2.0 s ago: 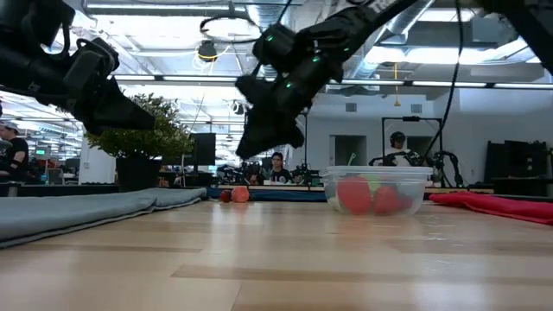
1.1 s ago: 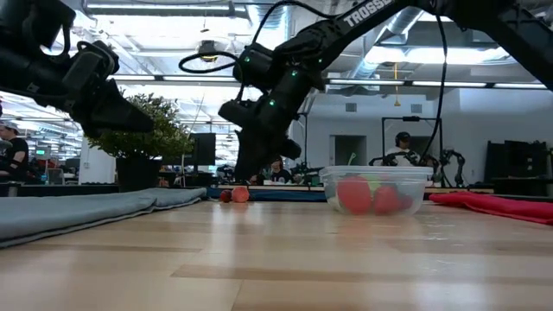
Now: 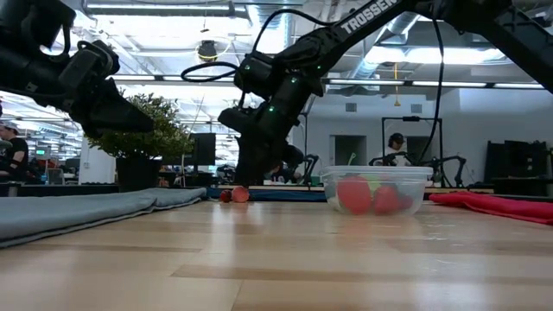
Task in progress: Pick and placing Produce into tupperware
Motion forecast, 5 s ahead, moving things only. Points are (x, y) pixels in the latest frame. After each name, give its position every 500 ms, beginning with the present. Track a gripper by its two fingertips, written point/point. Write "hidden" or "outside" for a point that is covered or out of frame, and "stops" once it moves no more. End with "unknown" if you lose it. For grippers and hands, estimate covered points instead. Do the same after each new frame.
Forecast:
small peach-colored fruit: (240, 194) (240, 194) (240, 194) (238, 194) (235, 194) (234, 194) (233, 195) (233, 195) (232, 193) (268, 168) (311, 157)
robot's right gripper: (236, 181)/(244, 185) (228, 178)/(248, 186) (213, 171)/(235, 175) (221, 170)/(246, 176) (222, 194)/(249, 199) (222, 187)/(246, 193) (226, 189)/(244, 194) (229, 191)/(239, 195) (227, 192)/(233, 194) (254, 160)/(260, 161) (308, 157)/(314, 156)

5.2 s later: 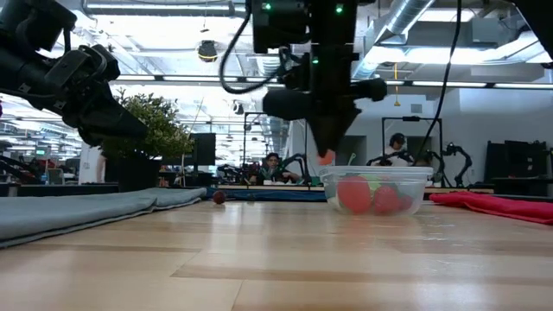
clear plastic tupperware: (376, 190) (367, 190) (358, 190) (312, 189) (309, 188) (331, 189) (348, 190) stops
robot's left gripper: (147, 134)/(147, 130) (147, 134)/(146, 130) (147, 135)/(146, 130) (147, 134)/(146, 130) (147, 135)/(146, 130) (147, 135)/(146, 130) (147, 134)/(146, 129) (147, 134)/(146, 129) (149, 130)/(148, 125) (164, 105)/(162, 98) (199, 121)/(198, 117)
robot's right gripper: (323, 156)/(330, 154) (329, 167)/(341, 162) (332, 174)/(352, 162) (287, 164)/(309, 158) (246, 157)/(267, 158) (260, 175)/(271, 175) (270, 176)/(279, 176) (217, 153)/(236, 158) (217, 163)/(239, 169) (252, 107)/(269, 115) (262, 67)/(277, 73)

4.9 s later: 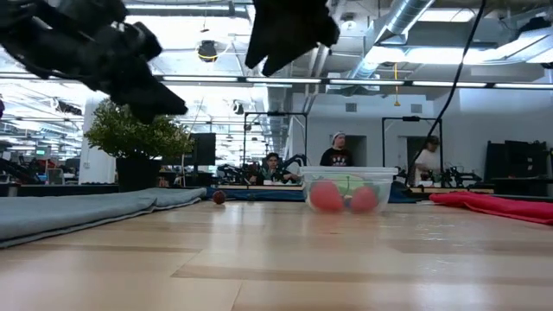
dark red cherry: (219, 197) (219, 197) (219, 197) (219, 197) (220, 197) (221, 197) (221, 197) (220, 198) (220, 197) (242, 174) (283, 165)
robot's left gripper: (189, 111)/(186, 106) (224, 126)/(222, 122) (219, 149)/(218, 147) (207, 158)/(205, 158) (216, 192)/(212, 194) (221, 187)/(216, 192) (223, 190)/(217, 196) (226, 200)/(219, 206) (223, 204)/(219, 207) (246, 179)/(244, 180) (292, 133)/(291, 133)
robot's right gripper: (250, 68)/(267, 76) outside (348, 50)/(346, 65) (368, 41)/(360, 58) (385, 18)/(373, 38) (389, 14)/(377, 35) (389, 14)/(377, 35) (389, 19)/(377, 40) (388, 19)/(376, 40) (388, 20)/(376, 40) (365, 41)/(359, 56)

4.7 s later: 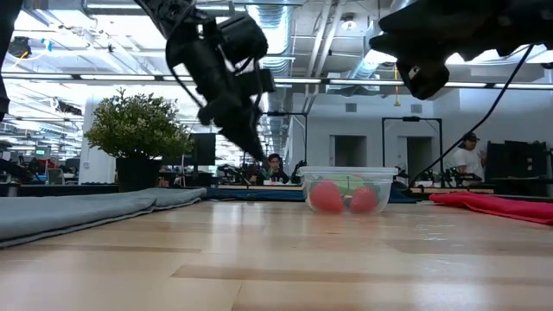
dark red cherry: (260, 156) (304, 172) (347, 187) (357, 190) stops
robot's left gripper: (264, 160)/(263, 161) (312, 128)/(311, 127) (324, 151)/(323, 148) (289, 139)/(286, 141) (254, 155)/(257, 154) (244, 174)/(246, 176) (244, 189)/(244, 192) (250, 189)/(250, 193) (251, 201)/(250, 204) (247, 202)/(246, 205) (244, 200)/(244, 201)
robot's right gripper: (377, 27)/(369, 46) (367, 25)/(359, 41) outside/(375, 14) outside/(377, 19) outside/(389, 11) outside/(386, 11) outside/(387, 15) stops

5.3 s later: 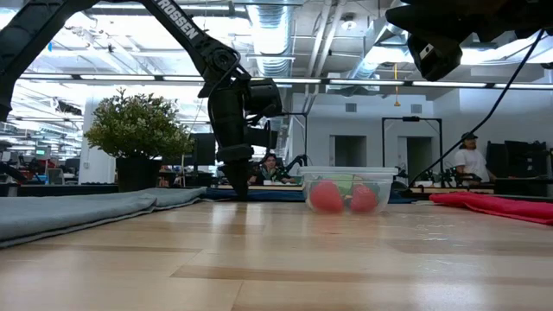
small dark berry: (243, 196) (240, 196) (240, 197) (240, 197) (240, 197) (248, 190) (266, 171) (285, 152) (306, 140) (318, 134) (318, 134)
robot's left gripper: (242, 200)/(242, 201) (239, 200)/(238, 202) (240, 201)/(238, 203) (241, 200)/(238, 203) (240, 201)/(237, 204) (240, 200)/(240, 201) (257, 180)/(256, 180) (281, 154)/(281, 154) (307, 136)/(306, 135) (319, 134)/(318, 133) (320, 136)/(318, 131)
robot's right gripper: outside/(387, 16) outside/(387, 16) (401, 1)/(388, 22) (401, 2)/(388, 23) (401, 2)/(388, 23) (401, 2)/(388, 23) outside/(389, 14) outside/(372, 9) (361, 57)/(360, 65) (352, 67)/(350, 75) (351, 69)/(349, 76)

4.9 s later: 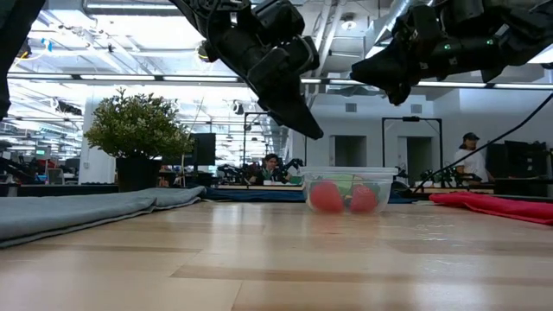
robot's left gripper: (319, 137)/(318, 132) (324, 151)/(323, 146) (343, 119)/(338, 107) (331, 47)/(329, 34) (242, 22)/(238, 6) (195, 41)/(189, 26) (164, 69)/(157, 58) (152, 87)/(151, 78) (151, 80)/(143, 69) (145, 74)/(130, 62) (150, 81)/(140, 72)
robot's right gripper: (351, 69)/(349, 76) (351, 70)/(350, 78) (382, 12)/(371, 24) outside outside/(448, 2) (466, 11)/(454, 23) (448, 61)/(442, 70) (448, 61)/(445, 70) (453, 64)/(447, 73) (447, 64)/(442, 72) (435, 84)/(432, 90)

